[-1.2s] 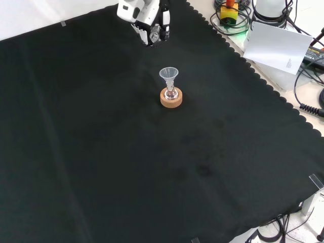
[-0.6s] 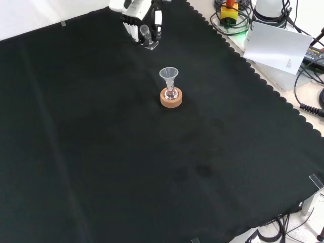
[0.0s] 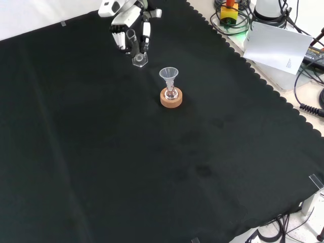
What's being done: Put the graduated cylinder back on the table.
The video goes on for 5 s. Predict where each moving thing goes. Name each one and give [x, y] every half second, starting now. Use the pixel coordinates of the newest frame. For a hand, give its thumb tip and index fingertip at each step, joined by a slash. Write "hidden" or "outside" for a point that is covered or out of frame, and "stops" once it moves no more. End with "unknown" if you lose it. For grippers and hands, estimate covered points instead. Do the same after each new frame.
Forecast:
clear graduated cylinder: [136, 49] [127, 59] [120, 66] [114, 71] [112, 73] [113, 74] [112, 74] [110, 74] [109, 75] stops
five-fingered robot hand: [143, 52]/[129, 54] [135, 64]/[121, 66] [128, 71]/[115, 73] [121, 76]/[109, 78] [119, 79]/[107, 80] [119, 80]/[107, 81] [119, 79]/[106, 82] [118, 77]/[102, 82] [116, 72]/[97, 76] [114, 64]/[90, 67] [112, 58]/[84, 60]

